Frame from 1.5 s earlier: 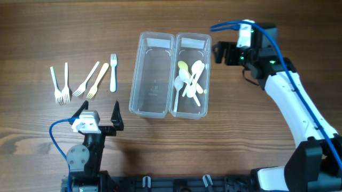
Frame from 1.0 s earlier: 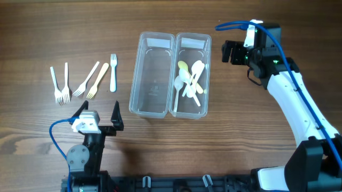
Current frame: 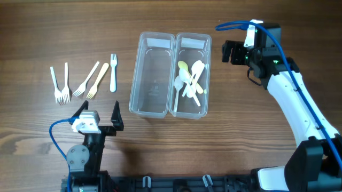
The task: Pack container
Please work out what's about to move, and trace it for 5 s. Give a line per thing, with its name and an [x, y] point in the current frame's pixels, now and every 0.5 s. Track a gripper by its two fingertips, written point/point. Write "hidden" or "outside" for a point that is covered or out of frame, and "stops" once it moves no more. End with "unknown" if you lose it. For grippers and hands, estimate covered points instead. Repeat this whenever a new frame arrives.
light blue plastic fork: [113, 73] [113, 73] [113, 73] [113, 73] [113, 73] [113, 73] [113, 73] [113, 73] [127, 70] [145, 67] [152, 70]
robot's left gripper: [88, 101]/[116, 102] [90, 97]/[119, 100] [81, 68]/[111, 68] [94, 60]/[119, 57] [108, 71]/[121, 68] [108, 75]/[120, 73] [109, 73]/[118, 71] [112, 71]/[115, 70] [111, 65]/[112, 65] [135, 50]/[136, 50] [150, 64]/[161, 67]

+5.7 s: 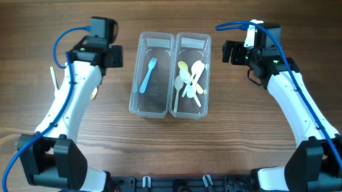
yellow plastic fork: [97, 82] [97, 82] [97, 82] [97, 82] [100, 82] [104, 79] [111, 66] [146, 60] [159, 81] [163, 85] [164, 86]
robot's left gripper: [88, 55]/[112, 56] [84, 68]/[103, 67] [90, 78]/[107, 78] [96, 81]/[111, 83] [100, 82]/[110, 83] [105, 83]/[105, 83] [108, 57]/[109, 58] [148, 59]/[149, 59] [140, 54]/[163, 62] [98, 52]/[125, 55] [64, 69]/[90, 64]

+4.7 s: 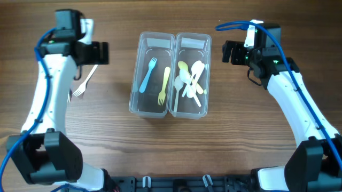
white plastic fork: [85, 81] [85, 80] [85, 80] [93, 69] [122, 58] [150, 65] [152, 69] [153, 74] [154, 76] stops
white plastic fork: [66, 85] [66, 85] [66, 85] [66, 85] hidden [66, 85] [66, 85] [65, 85] [69, 81] [80, 72] [105, 57]
robot's left gripper: [77, 54]/[105, 55] [70, 81]/[92, 75] [86, 80]/[86, 80] [87, 67]/[88, 67] [130, 57]/[131, 57] [147, 67]/[160, 69] [71, 36]/[93, 32] [40, 78]/[57, 69] [64, 90]/[78, 83] [82, 82]/[82, 82] [97, 46]/[97, 46]

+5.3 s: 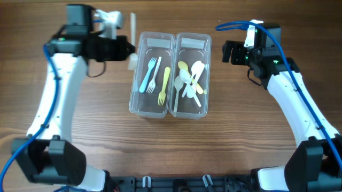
white plastic fork: [133, 44] [158, 58] [156, 75] stops
white plastic fork: hidden [56, 87] [56, 87] [56, 87] [57, 87] [61, 84] [66, 81] [83, 66] [119, 54] [157, 71] [156, 76]
robot's left gripper: [136, 50]/[136, 50] [156, 62]/[159, 63] [131, 56]/[156, 59] [55, 72]/[82, 64] [39, 91]/[61, 77] [50, 94]/[70, 80] [62, 85]/[62, 85] [77, 60]/[77, 60] [139, 58]/[139, 58] [157, 70]/[157, 70] [138, 66]/[161, 66]

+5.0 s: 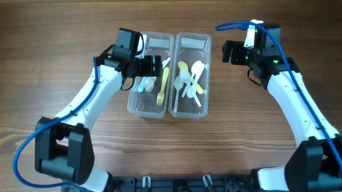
robot's left gripper: [138, 66]/[161, 66] [123, 49]/[147, 46] [101, 47]/[127, 42] stops
robot's right gripper: [223, 47]/[248, 49] [223, 47]/[248, 49] [223, 47]/[248, 49] [224, 47]/[249, 49] [262, 45]/[300, 40] [314, 107]/outside [291, 85]/[334, 78] [258, 92]/[297, 86] [242, 97]/[275, 90] [247, 96]/[275, 96] [247, 97]/[274, 98]

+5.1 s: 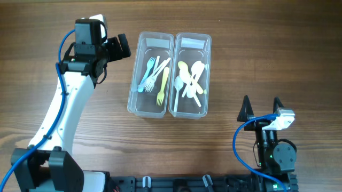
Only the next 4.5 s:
robot's left gripper: [100, 47]/[126, 42] [100, 47]/[126, 42] [96, 49]/[123, 43] [29, 78]/[72, 74] [16, 132]/[59, 124] [59, 103]/[91, 96] [72, 106]/[100, 100] [81, 108]/[107, 102] [89, 104]/[117, 104] [91, 103]/[119, 105]

